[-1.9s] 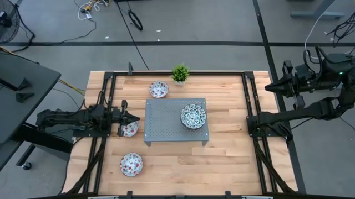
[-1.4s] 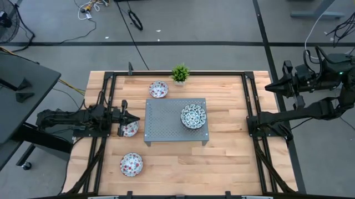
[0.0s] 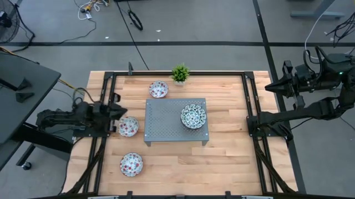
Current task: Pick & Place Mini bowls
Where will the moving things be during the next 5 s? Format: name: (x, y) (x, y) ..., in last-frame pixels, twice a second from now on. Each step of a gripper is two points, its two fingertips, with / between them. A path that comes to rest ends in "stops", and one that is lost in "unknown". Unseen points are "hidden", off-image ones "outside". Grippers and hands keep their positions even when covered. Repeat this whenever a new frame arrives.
robot's left gripper: (127, 109)/(126, 110) (100, 101)/(100, 102) (92, 93)/(92, 93) (97, 82)/(97, 82) (112, 74)/(112, 74) (120, 69)/(120, 69) (127, 64)/(127, 64) (130, 58)/(130, 58) (130, 48)/(130, 48) (135, 41)/(135, 41) (130, 36)/(130, 36)

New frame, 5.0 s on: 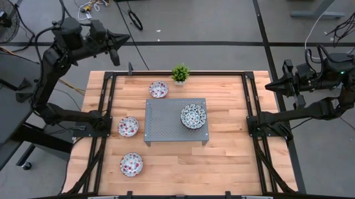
robot's left gripper: (130, 36)/(130, 36) (132, 46)/(132, 47) (136, 53)/(136, 53) (142, 58)/(142, 58) (146, 63)/(146, 63) (149, 68)/(149, 68) (147, 75)/(149, 77) (147, 77)/(151, 81) (149, 79)/(153, 83) (151, 83)/(155, 87) (151, 84)/(155, 87)

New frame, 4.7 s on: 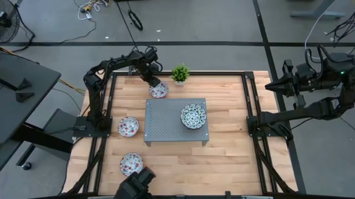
white mini bowl with red flowers: (159, 89) (159, 89) (159, 89) (159, 89) (159, 88) (160, 86) (160, 84) (160, 79) (161, 79) (166, 86) (166, 94)
robot's left gripper: (151, 83)/(155, 87) (151, 84)/(154, 87) (152, 85)/(154, 87) (152, 86)/(153, 86) (152, 86)/(153, 86) (153, 84)/(153, 84) (156, 77)/(156, 77) (154, 71)/(154, 71) (154, 71)/(154, 71) (161, 79)/(161, 79) (162, 83)/(162, 83)

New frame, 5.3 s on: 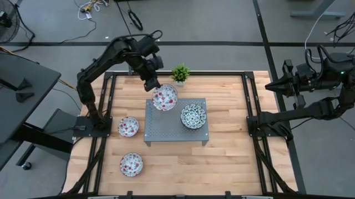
white mini bowl with red flowers: (165, 97) (164, 103) (164, 106) (164, 109) (161, 115) stops
robot's left gripper: (160, 87)/(160, 87) (160, 92)/(160, 92) (160, 95)/(160, 95) (160, 98)/(160, 98) (158, 104)/(158, 104) (157, 107)/(157, 107) stops

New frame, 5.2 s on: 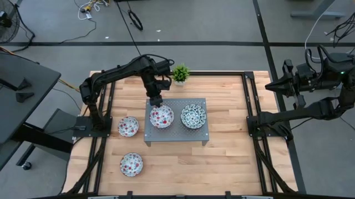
robot's left gripper: (159, 106)/(160, 107) (158, 105)/(158, 107) (153, 103)/(153, 105) (148, 104)/(149, 107) (136, 114)/(137, 117) (133, 111)/(133, 114) (135, 112)/(133, 115) (135, 111)/(133, 115) (131, 111)/(130, 115) stops

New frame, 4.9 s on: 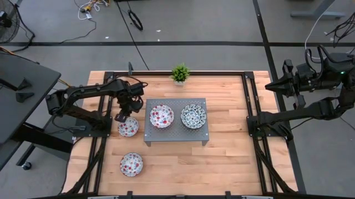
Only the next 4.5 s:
robot's left gripper: (132, 113)/(130, 116) (129, 116)/(128, 119) (129, 117)/(128, 120) (130, 117)/(128, 120) (129, 118)/(129, 119) (128, 119)/(128, 119) (127, 120)/(127, 120) (130, 116)/(130, 116) stops

